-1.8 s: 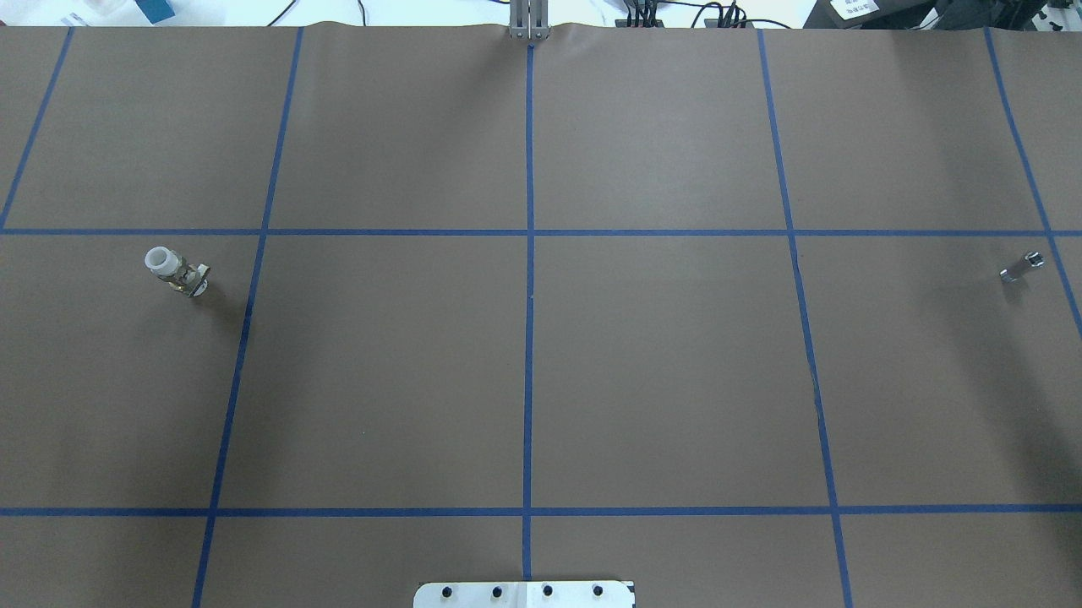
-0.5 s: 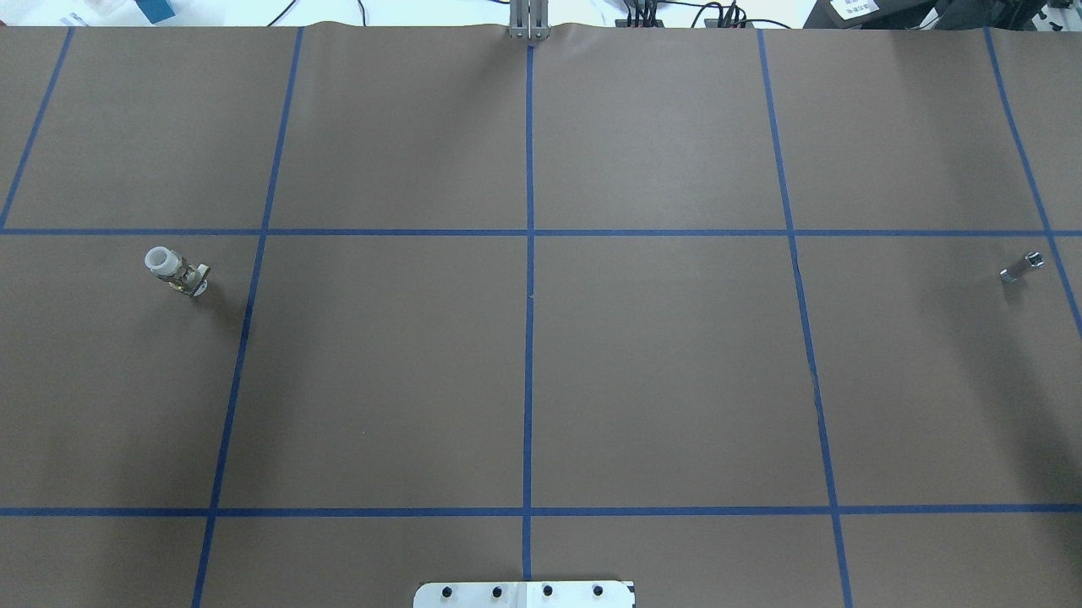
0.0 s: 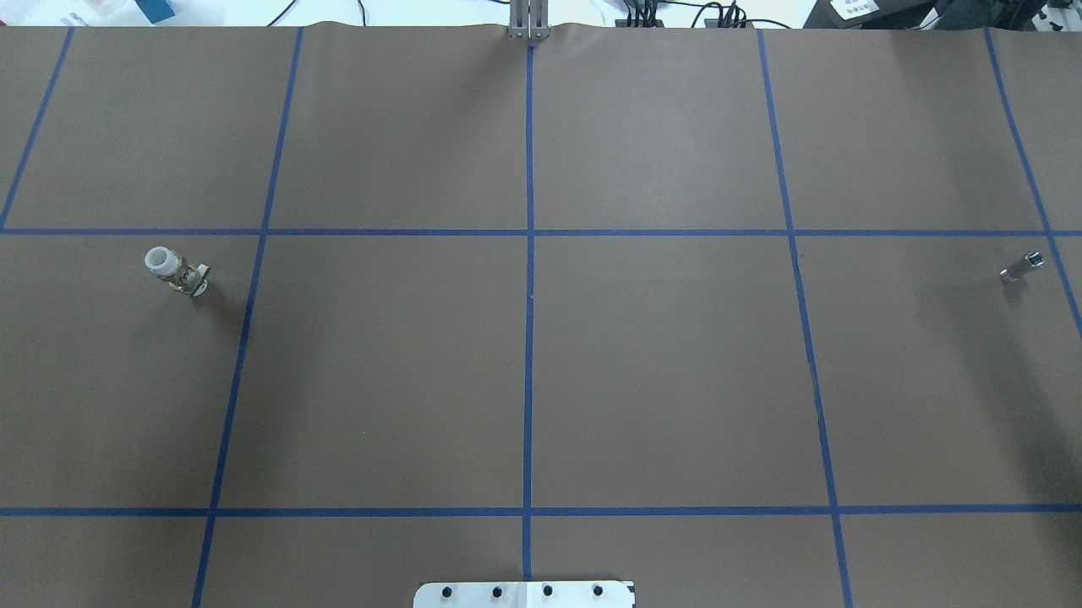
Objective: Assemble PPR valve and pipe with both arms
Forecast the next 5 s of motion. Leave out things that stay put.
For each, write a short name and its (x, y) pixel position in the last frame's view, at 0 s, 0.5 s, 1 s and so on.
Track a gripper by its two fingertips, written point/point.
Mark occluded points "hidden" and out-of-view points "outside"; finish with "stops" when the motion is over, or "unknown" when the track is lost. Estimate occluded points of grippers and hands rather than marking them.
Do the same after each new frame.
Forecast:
robot's left gripper: outside outside outside outside outside outside outside (37, 237)/(103, 250) (113, 235)/(175, 250) (125, 237)/(185, 252) (126, 241)/(184, 255)

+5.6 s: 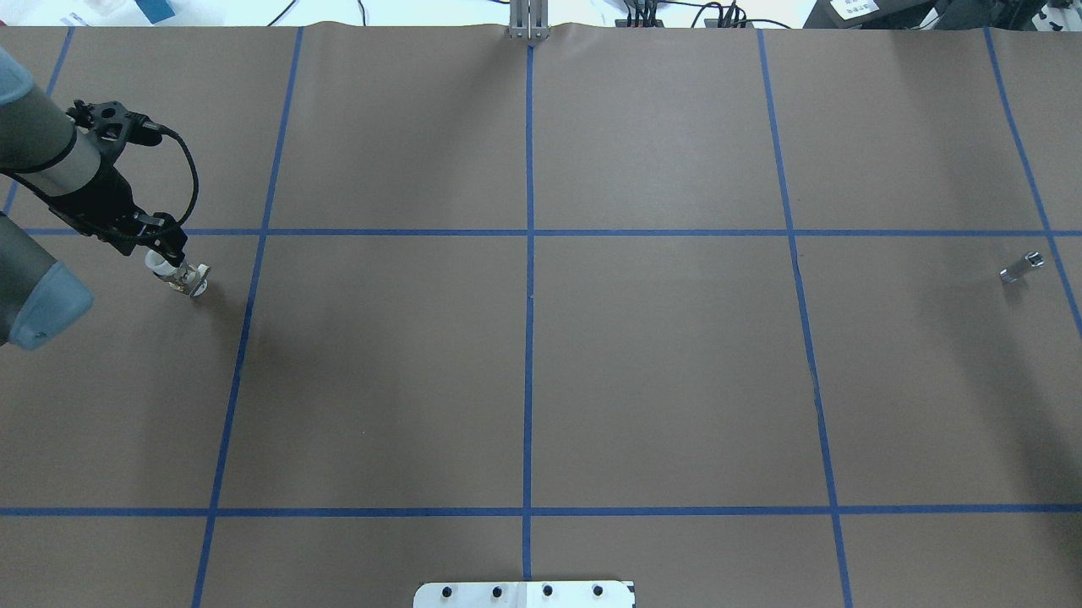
white PPR valve with metal body: (178, 272) (178, 272) (188, 272) (297, 251) (410, 232) (504, 236) (526, 250) (531, 259) (532, 266) (534, 272) (536, 277)
robot's left gripper: (132, 251)/(178, 262) (140, 257)/(180, 266) (157, 262)/(180, 268) (236, 229)/(260, 232) (395, 221)/(420, 222) (489, 226)/(515, 226) (507, 242)/(532, 242) (510, 252)/(535, 253) (511, 259)/(536, 260) (513, 263)/(538, 264) (514, 269)/(541, 269)

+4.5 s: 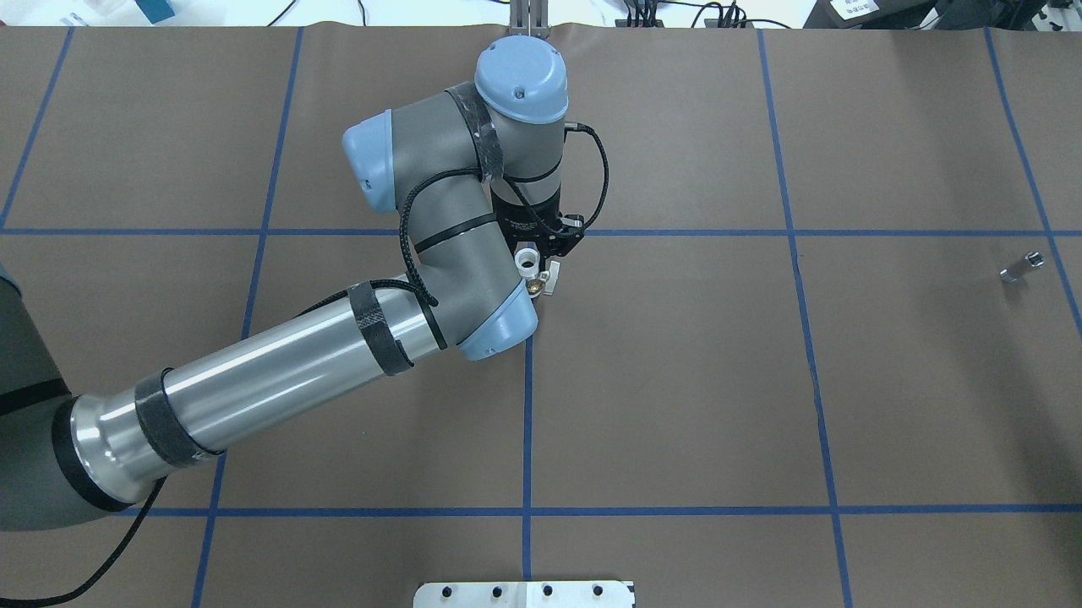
robot's left gripper: (513, 263)/(538, 263) (514, 269)/(541, 269) (499, 264)/(562, 265) (465, 254)/(532, 255) (344, 257)/(412, 264) (279, 246)/(347, 258) stops
robot's right gripper: outside outside outside outside outside (1046, 255)/outside (1020, 235)/(1080, 242) (1009, 239)/(1067, 250) (1003, 249)/(1059, 260) (1001, 256)/(1050, 265) (1013, 262)/(1033, 266)

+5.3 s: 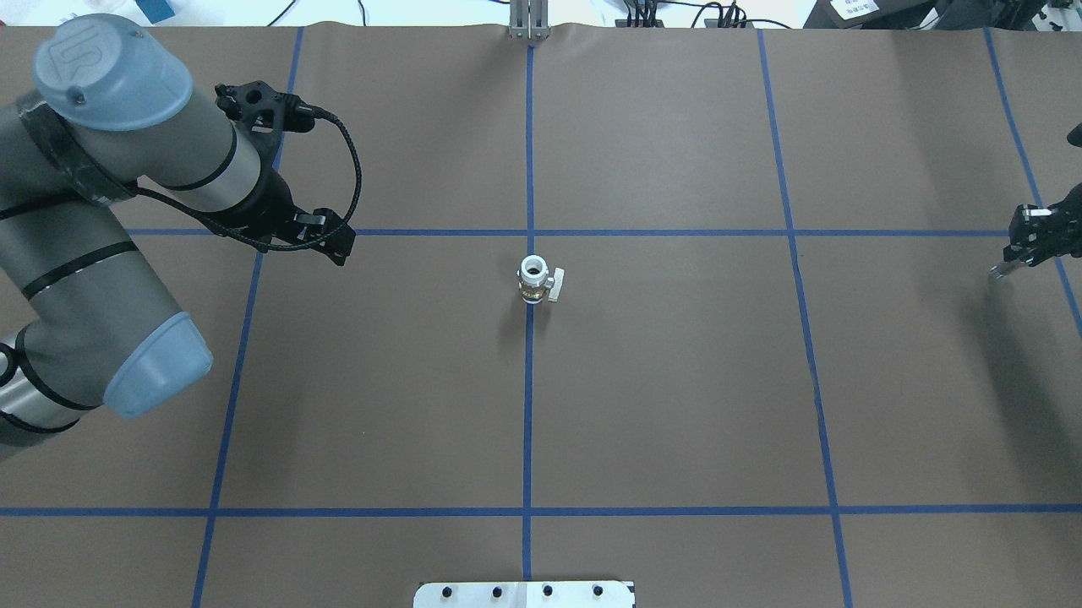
short chrome pipe fitting: (1009, 263) (927, 206) (781, 195) (659, 222) (568, 262) (543, 261) (534, 252) stops
robot's left gripper: (270, 244)/(339, 256) (252, 230)/(322, 241) (201, 219)/(270, 235) (146, 207)/(213, 227) (126, 206)/(193, 227) stops
robot's right gripper: (1004, 257)/(1024, 261) (925, 192)/(946, 197) (768, 176)/(788, 184) (626, 214)/(646, 225) (553, 254)/(575, 262) (531, 258)/(555, 262) (521, 250)/(544, 253) stops

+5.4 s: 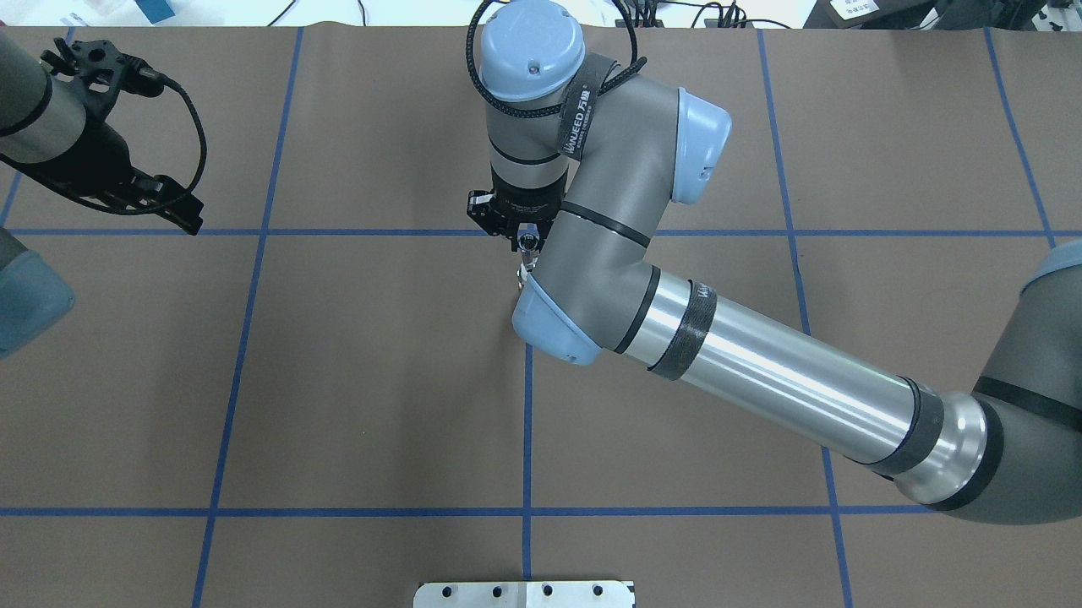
robot's right gripper: (517, 246)/(538, 248) (517, 247)/(539, 248) (519, 247)/(541, 248) (523, 249)/(545, 251) (522, 250)/(544, 252) (520, 255)/(542, 257) (523, 257)/(545, 258) (523, 257)/(545, 259) (523, 258)/(545, 259) (506, 253)/(562, 257) (515, 241)/(585, 247)

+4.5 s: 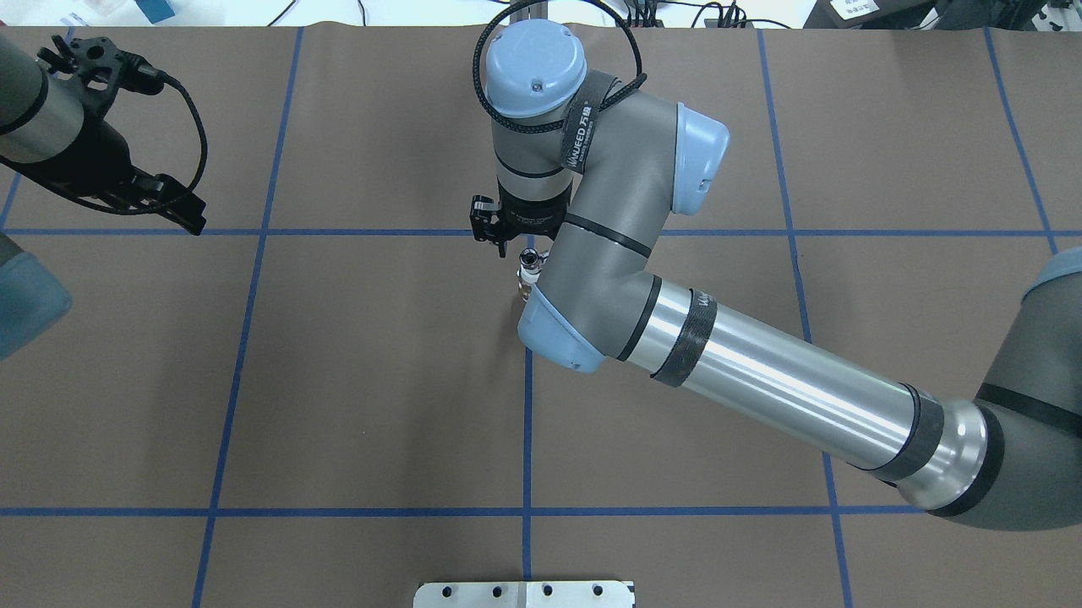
robot's left gripper: (130, 207)/(198, 228) (126, 208)/(195, 229) (67, 209)/(135, 232) outside/(35, 222) outside outside outside outside outside outside outside
robot's right gripper: (507, 253)/(561, 258) (511, 240)/(581, 247) (678, 239)/(749, 244) (906, 218)/(977, 214) outside outside outside outside outside outside outside

